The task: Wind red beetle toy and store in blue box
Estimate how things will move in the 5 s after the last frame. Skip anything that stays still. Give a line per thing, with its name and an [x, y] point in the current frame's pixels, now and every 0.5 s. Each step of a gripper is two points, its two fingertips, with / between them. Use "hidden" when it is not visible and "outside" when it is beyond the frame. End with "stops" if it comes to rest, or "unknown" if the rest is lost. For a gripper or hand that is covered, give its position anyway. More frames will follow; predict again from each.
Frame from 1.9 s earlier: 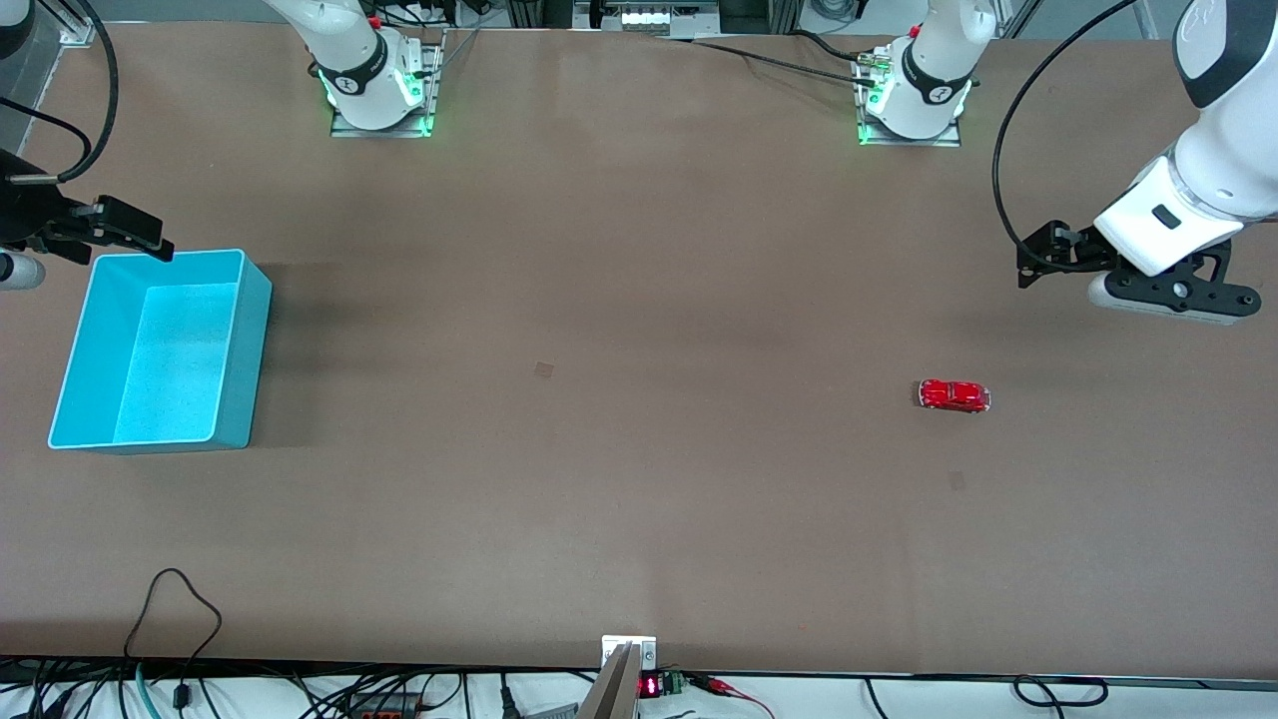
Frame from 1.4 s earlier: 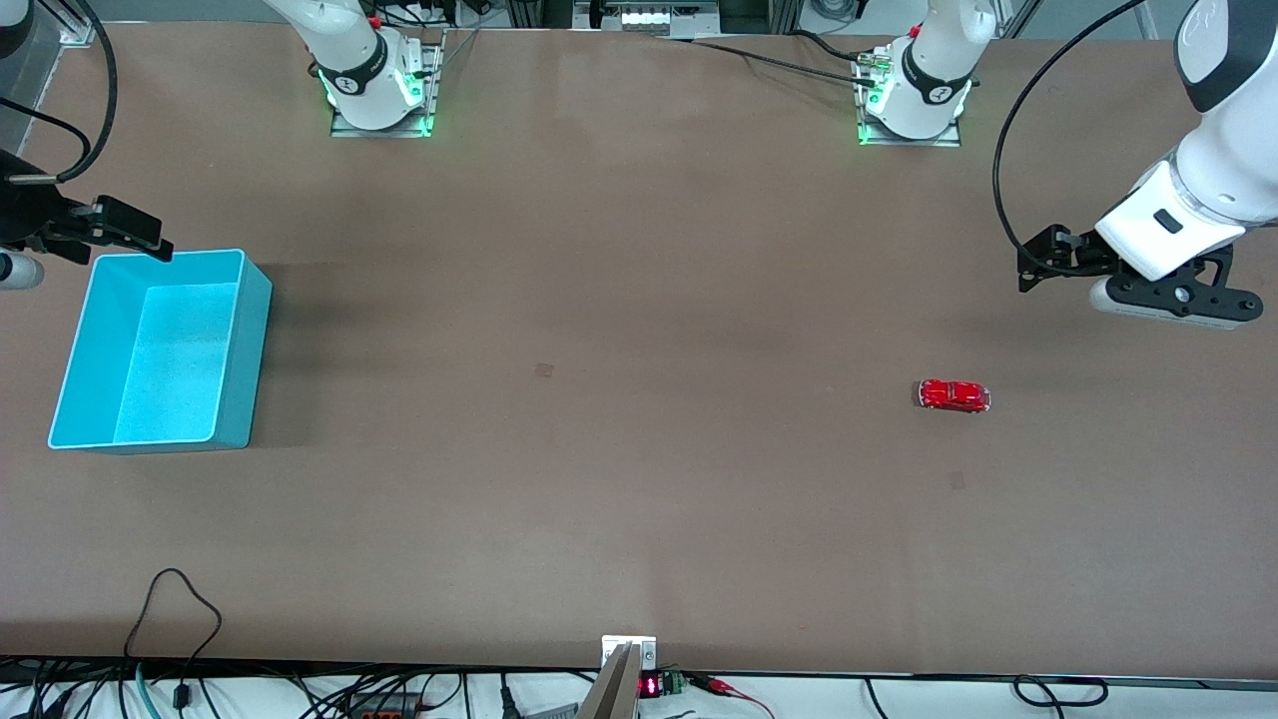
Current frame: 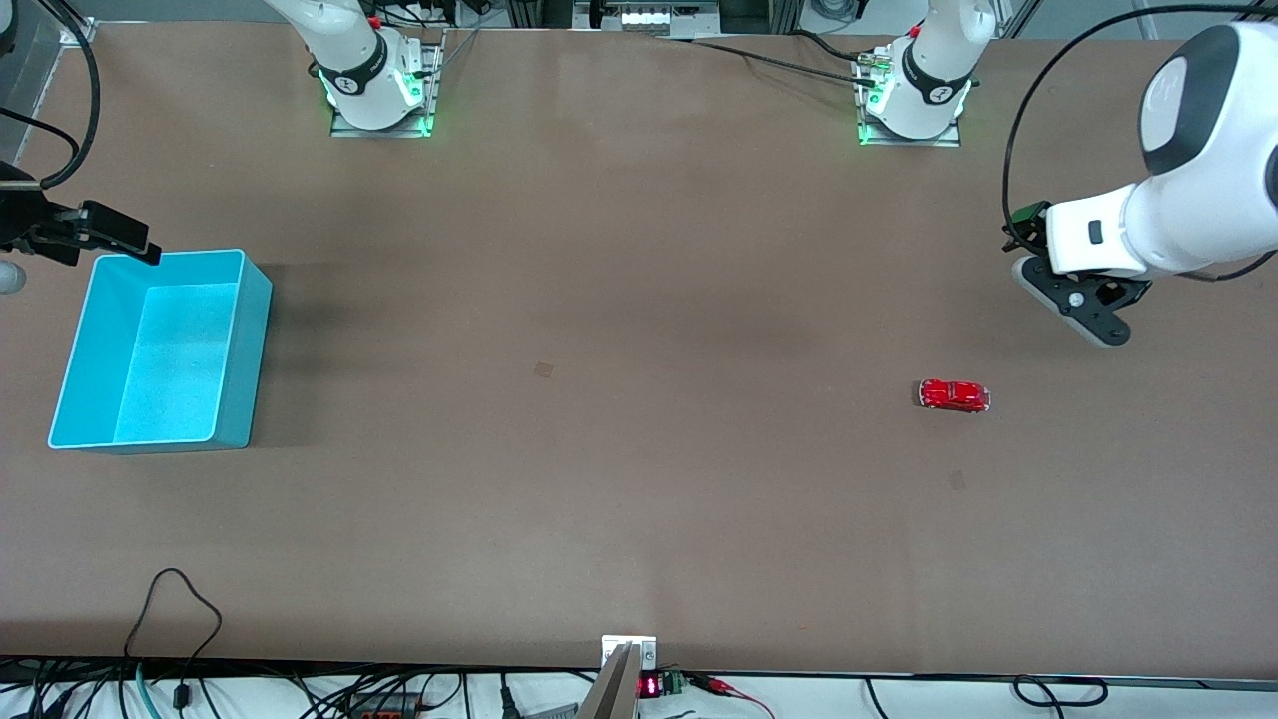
red beetle toy car: [952, 395] [952, 395] [952, 395] [952, 395] [952, 395] [952, 395] [967, 397] [1000, 398] [1048, 399] [1011, 397] [845, 385]
robot's left gripper: [1012, 247]/[1067, 291] [995, 291]/[1030, 346] [967, 339]/[984, 392] [957, 350]/[968, 400] [953, 367]/[961, 414] [955, 382]/[958, 406] [961, 385]/[964, 405] [998, 385]/[1003, 405] [1055, 387]/[1061, 407] [1058, 380]/[1070, 422] [1073, 361]/[1085, 416]

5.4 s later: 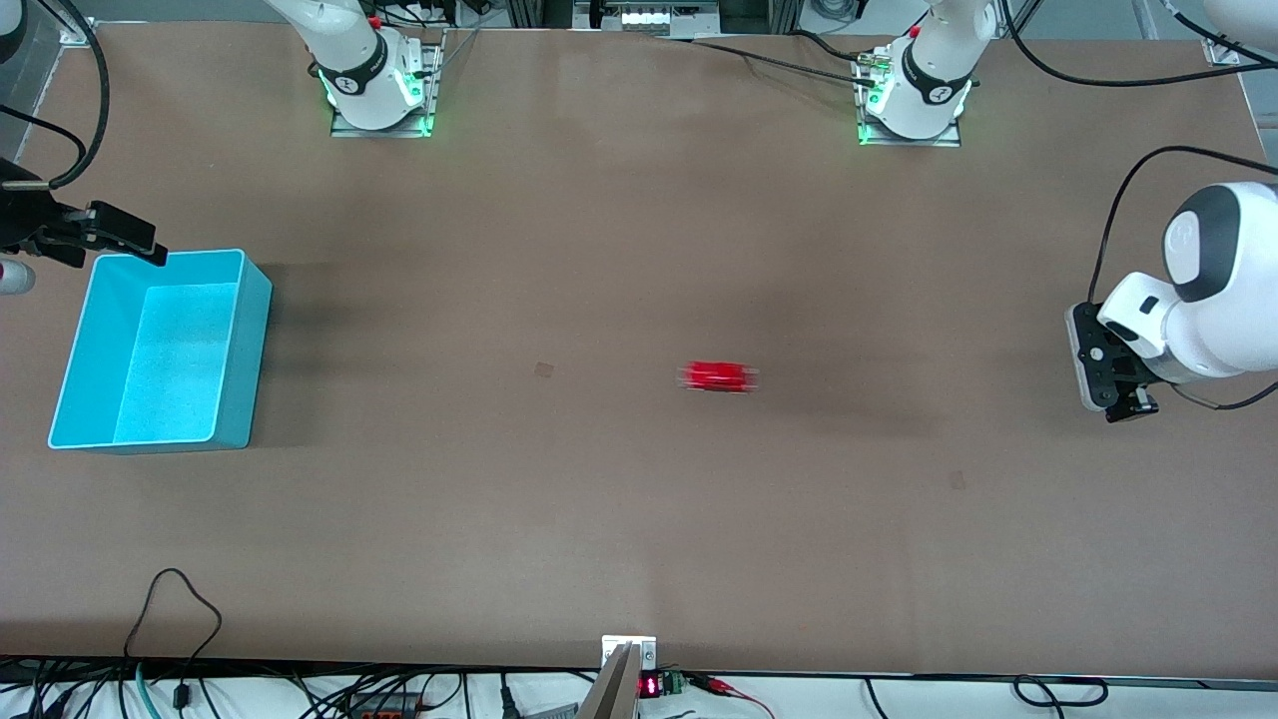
red beetle toy car: [719, 375] [459, 354] [363, 343] [307, 337] stops
robot's left gripper: [1077, 338]/[1091, 399] [1081, 312]/[1109, 376] [1052, 288]/[1096, 348] [1028, 272]/[1087, 321] [1000, 282]/[1077, 300] [1023, 291]/[1103, 290] [1008, 272]/[1086, 272] stops
robot's right gripper: [86, 260]/[160, 258] [86, 260]/[160, 258] [86, 260]/[161, 258] [102, 263]/[175, 260] [163, 265]/[231, 258] [250, 277]/[309, 265] [269, 302]/[317, 272] [268, 346]/[299, 301] [287, 358]/[308, 311] [297, 356]/[316, 310] [305, 346]/[315, 324]

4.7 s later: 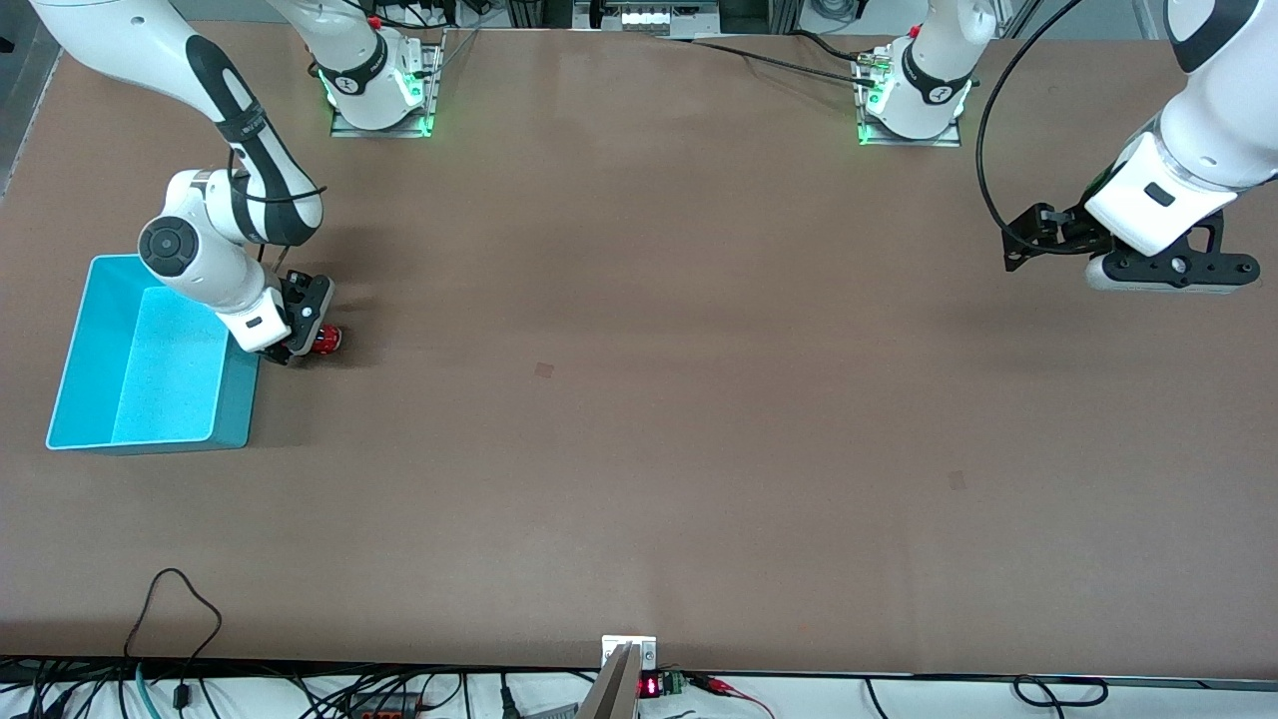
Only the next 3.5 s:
red beetle toy car: [307, 337] [310, 337] [304, 349] [180, 342] [166, 326] [183, 329] stops
robot's right gripper: [300, 354]/[318, 309] [305, 347]/[315, 325] [290, 355]/[311, 338] [172, 345]/[201, 338] [150, 324]/[176, 323] [174, 327]/[198, 327] [145, 332]/[194, 331] [67, 309]/[139, 300]

